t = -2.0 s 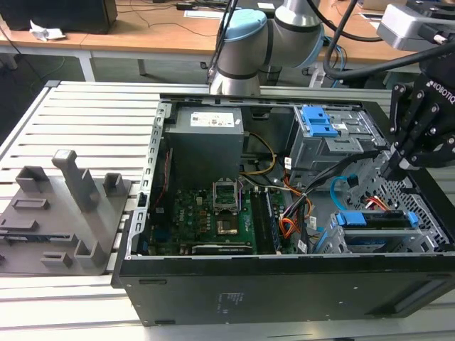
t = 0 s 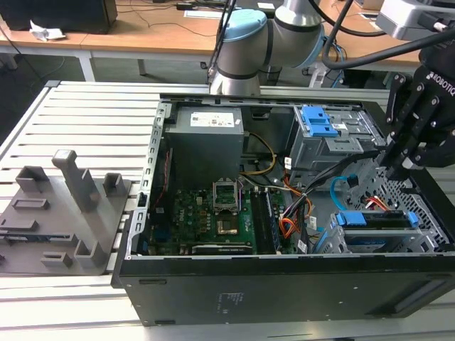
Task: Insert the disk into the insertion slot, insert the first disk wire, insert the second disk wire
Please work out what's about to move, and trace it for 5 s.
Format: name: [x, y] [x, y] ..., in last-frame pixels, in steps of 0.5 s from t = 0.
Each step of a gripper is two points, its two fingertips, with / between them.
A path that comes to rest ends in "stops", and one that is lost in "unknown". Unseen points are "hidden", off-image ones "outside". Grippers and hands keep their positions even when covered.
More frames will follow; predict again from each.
gripper: [388, 164]/[396, 176] [383, 165]/[391, 176] [372, 165]/[379, 177] [369, 164]/[376, 176] [368, 164]/[374, 176] [364, 162]/[370, 173] [360, 158]/[366, 169] [356, 153]/[363, 163] stops

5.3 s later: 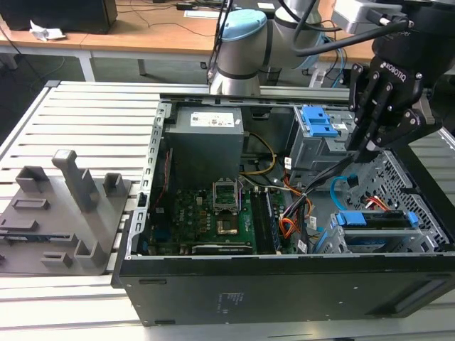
blue SATA cable with black connector: [343, 190] [343, 190] [343, 190] [343, 190] [343, 190] [343, 190] [343, 190] [344, 192] [346, 195] [348, 199] [351, 201]
gripper: [354, 150]/[362, 160] [356, 149]/[363, 159] [354, 152]/[362, 162] [355, 155]/[362, 166] [354, 163]/[362, 173] [349, 174]/[357, 183] [349, 177]/[356, 187] [351, 181]/[354, 184] [357, 192]/[359, 195] [362, 206]/[365, 210] [363, 206]/[366, 210]

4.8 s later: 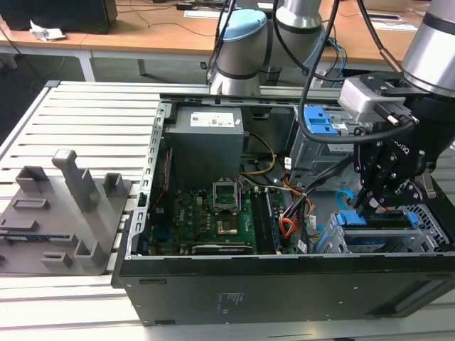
blue SATA cable with black connector: [350, 201] [353, 201] [356, 200] [359, 200] [362, 199] stops
gripper: [363, 206]/[366, 210] [363, 206]/[365, 210] [376, 203]/[378, 207] [379, 202]/[381, 206] [379, 203]/[381, 207] [379, 204]/[382, 208] [379, 206]/[381, 209] [379, 207]/[382, 211] [380, 209]/[382, 213] stops

